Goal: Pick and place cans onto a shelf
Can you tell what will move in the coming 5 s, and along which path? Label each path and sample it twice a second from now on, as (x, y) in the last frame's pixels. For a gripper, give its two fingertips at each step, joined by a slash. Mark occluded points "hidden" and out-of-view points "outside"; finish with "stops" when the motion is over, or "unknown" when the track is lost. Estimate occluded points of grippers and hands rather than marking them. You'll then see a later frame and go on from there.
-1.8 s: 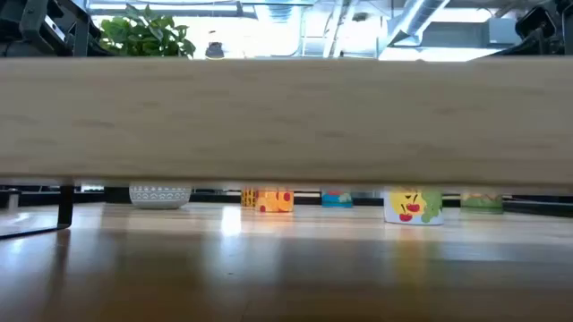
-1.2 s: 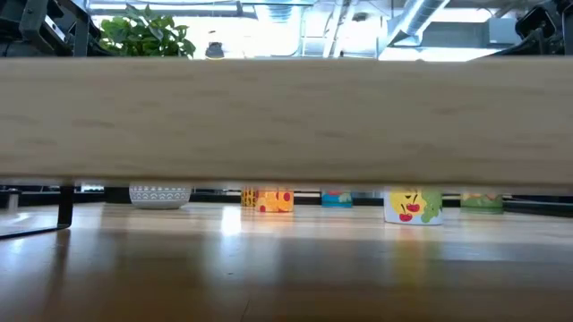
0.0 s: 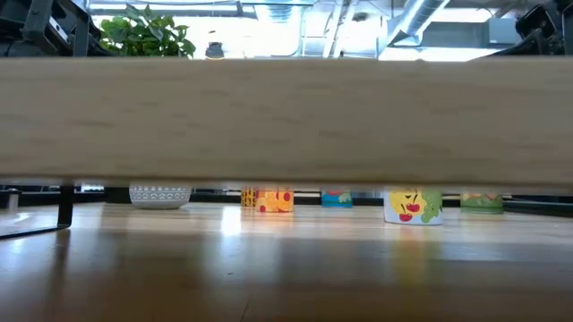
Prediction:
left gripper: (124, 61)/(116, 63) (124, 61)/(116, 63) (103, 38)/(94, 34) (127, 35)/(116, 33) (142, 36)/(131, 36) (123, 56)/(112, 57) (117, 64)/(105, 66) (122, 48)/(110, 49) (117, 35)/(104, 38) (114, 47)/(87, 59) (92, 78)/(44, 82)
right gripper: (467, 62)/(475, 63) (469, 62)/(476, 63) (462, 38)/(471, 39) (461, 47)/(469, 48) (462, 55)/(470, 56) (470, 60)/(477, 61) (472, 62)/(479, 64) (465, 60)/(472, 61) stops

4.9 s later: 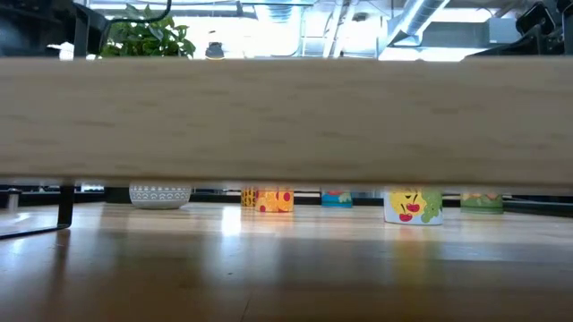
left gripper: (97, 76)/(49, 80) (75, 86)/(24, 88) (58, 94)/(4, 94) outside outside outside outside outside outside outside outside

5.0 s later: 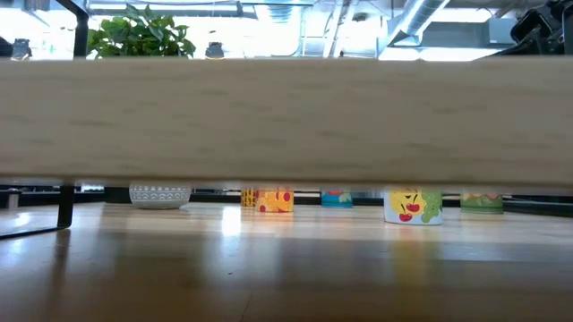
orange green beans can: hidden hidden (101, 9) (148, 13) (121, 21) (93, 29) (77, 37) (76, 45) (78, 51) (80, 53) (83, 55)
right gripper: (467, 62)/(475, 63) (467, 62)/(475, 63) (467, 62)/(475, 63) (467, 62)/(475, 63) (469, 61)/(476, 62) (475, 58)/(482, 60) (478, 56)/(485, 58) (478, 56)/(485, 58) (481, 52)/(489, 53) (487, 42)/(497, 41) (494, 32)/(505, 29)

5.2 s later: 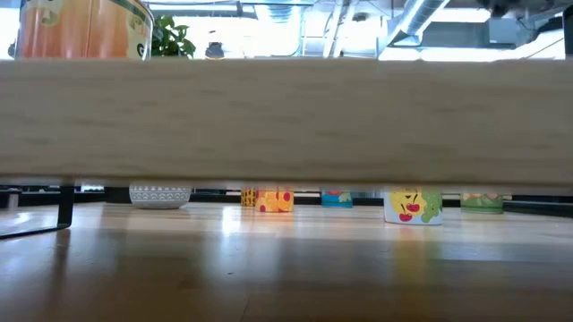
blue tomato can: (337, 190) (337, 190) (337, 190) (337, 190) (337, 190) (339, 190) (339, 190) (340, 189) hidden hidden (291, 33)
right gripper: (492, 15)/(503, 13) (384, 40)/(404, 36) (341, 109)/(383, 109) (323, 138)/(372, 138) (309, 165)/(363, 165) (314, 179)/(361, 179) (320, 179)/(358, 179) (323, 178)/(357, 178) (317, 143)/(354, 143) (301, 65)/(346, 70) (264, 9)/(325, 23)

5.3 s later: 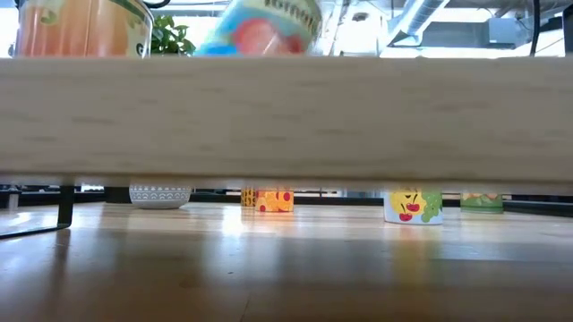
blue tomato can: (258, 36) (255, 48) (254, 43) (242, 44) (248, 52) (243, 47) (224, 33) (150, 14) (84, 7) (83, 6) (72, 6)
right gripper: (224, 9)/(300, 27) (219, 22)/(300, 38) (217, 18)/(300, 33) (200, 18)/(293, 27) (202, 25)/(316, 36) (199, 39)/(325, 53) (198, 35)/(288, 48) (192, 31)/(267, 45) outside outside outside

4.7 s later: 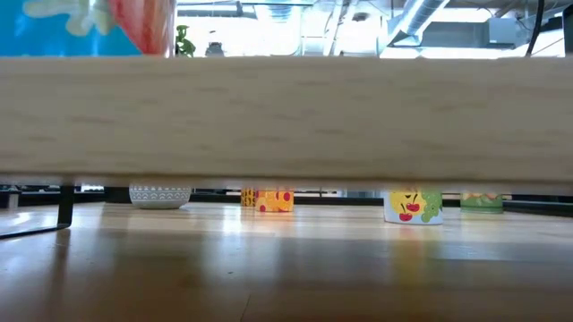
blue tomato can: (82, 5) (64, 7) (22, 9) (19, 12) (16, 14) (13, 16) (9, 17) (5, 17) stops
right gripper: outside outside outside outside outside (112, 30)/(135, 47) (191, 24)/(209, 36) (270, 18)/(282, 25) (343, 25)/(355, 28) (392, 87)/(428, 88) (417, 139)/(473, 139)

